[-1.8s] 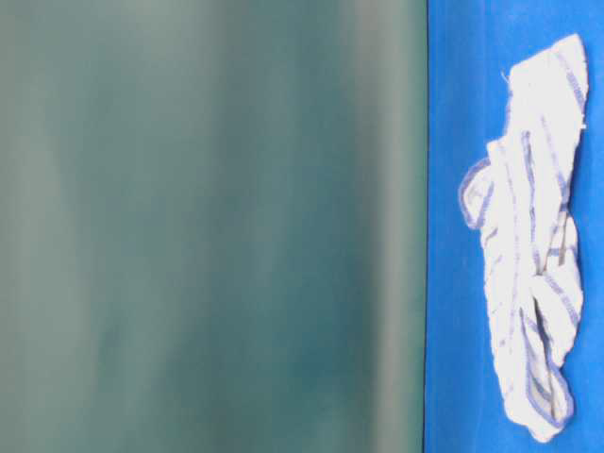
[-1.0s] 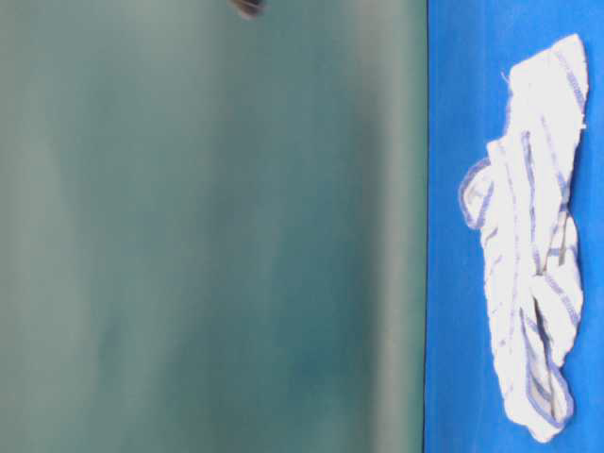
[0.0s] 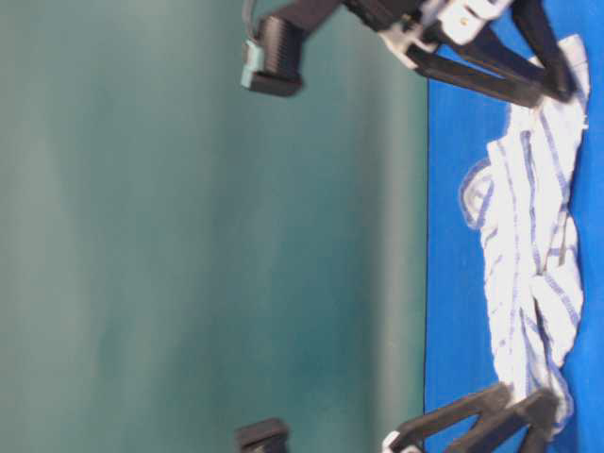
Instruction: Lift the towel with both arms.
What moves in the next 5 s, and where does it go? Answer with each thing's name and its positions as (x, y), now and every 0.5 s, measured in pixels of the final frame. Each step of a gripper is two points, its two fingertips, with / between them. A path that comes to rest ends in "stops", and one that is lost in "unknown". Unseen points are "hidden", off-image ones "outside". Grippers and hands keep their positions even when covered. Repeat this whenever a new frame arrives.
white towel with blue stripes: (531, 236) (529, 236) (499, 273) (246, 244) (95, 231) (94, 234) (380, 250) (552, 260) stops
right gripper: (536, 101)/(570, 96) (559, 119)/(569, 115) (457, 106)/(466, 102) (208, 86)/(216, 83) (51, 75)/(59, 71) (10, 73)/(21, 64) (31, 77)/(44, 68) (186, 89)/(198, 79) (393, 91)/(419, 77) (509, 97)/(545, 88) (561, 111)/(593, 109)
left gripper: (506, 389)/(551, 395) (541, 383)/(552, 388) (437, 389)/(446, 393) (196, 392)/(205, 397) (41, 394)/(49, 399) (1, 407)/(10, 413) (23, 398)/(35, 406) (206, 381)/(224, 403) (435, 380)/(478, 409) (538, 383)/(586, 414) (572, 390)/(602, 421)

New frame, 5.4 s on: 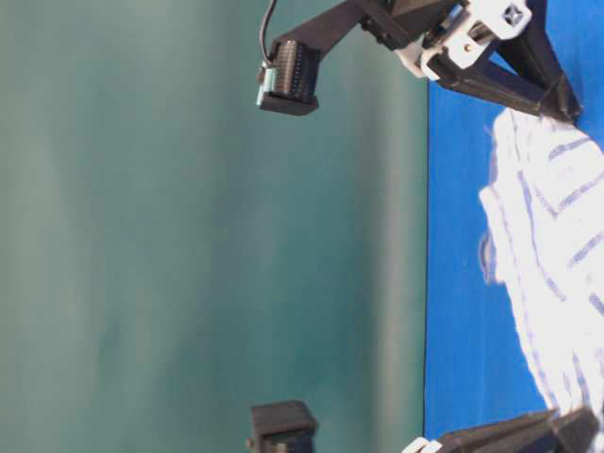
white towel with blue stripes: (559, 264) (435, 246) (208, 242) (69, 238) (230, 261) (552, 302) (556, 299) (559, 297) (559, 297) (560, 298) (562, 306)
right gripper: (568, 121)/(578, 115) (367, 109)/(374, 104) (155, 103)/(163, 98) outside outside outside outside (319, 121)/(336, 106) (510, 154)/(530, 141) (601, 172)/(602, 161) (586, 187)/(590, 181)
left gripper: (583, 409)/(595, 418) (383, 390)/(392, 397) (135, 381)/(144, 388) outside outside outside outside (387, 392)/(411, 429) (547, 423)/(564, 451) (602, 430)/(602, 451) (585, 440)/(590, 450)

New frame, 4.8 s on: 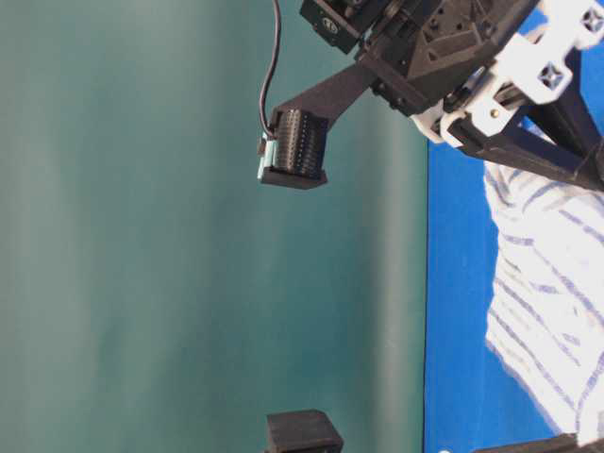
white towel with blue stripes: (562, 300) (557, 316) (409, 326) (155, 340) (91, 335) (249, 345) (406, 355) (533, 363) stops
right gripper: (602, 190)/(602, 184) (550, 182)/(559, 176) (288, 169)/(299, 164) (26, 140)/(37, 136) outside outside outside (189, 151)/(203, 144) (391, 191)/(421, 190) (517, 215)/(564, 221) (551, 227)/(570, 225)
left gripper: (602, 436)/(602, 447) (546, 445)/(558, 451) (250, 436)/(266, 442) outside outside outside outside (231, 410)/(249, 422) (448, 427)/(472, 444) (580, 434)/(593, 451) (600, 433)/(602, 446)

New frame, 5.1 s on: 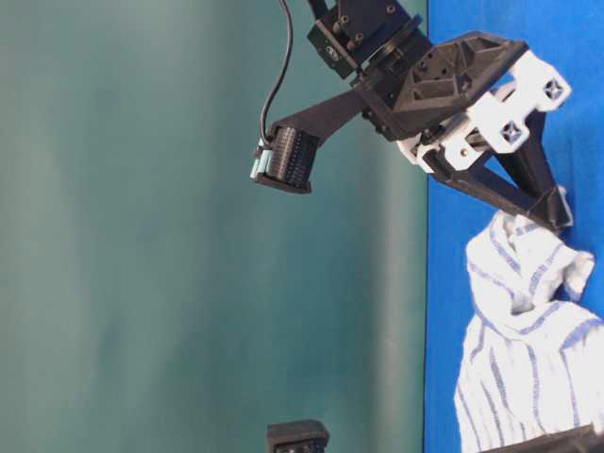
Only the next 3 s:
white towel with blue stripes: (533, 364) (525, 366) (380, 340) (193, 317) (311, 299) (436, 282) (561, 264)
right gripper: (556, 229)/(567, 225) (506, 213)/(516, 209) (224, 148)/(239, 139) (5, 44)/(12, 40) outside outside outside
left gripper: (601, 432)/(602, 444) (569, 451)/(581, 451) (238, 451)/(249, 451) outside outside outside outside

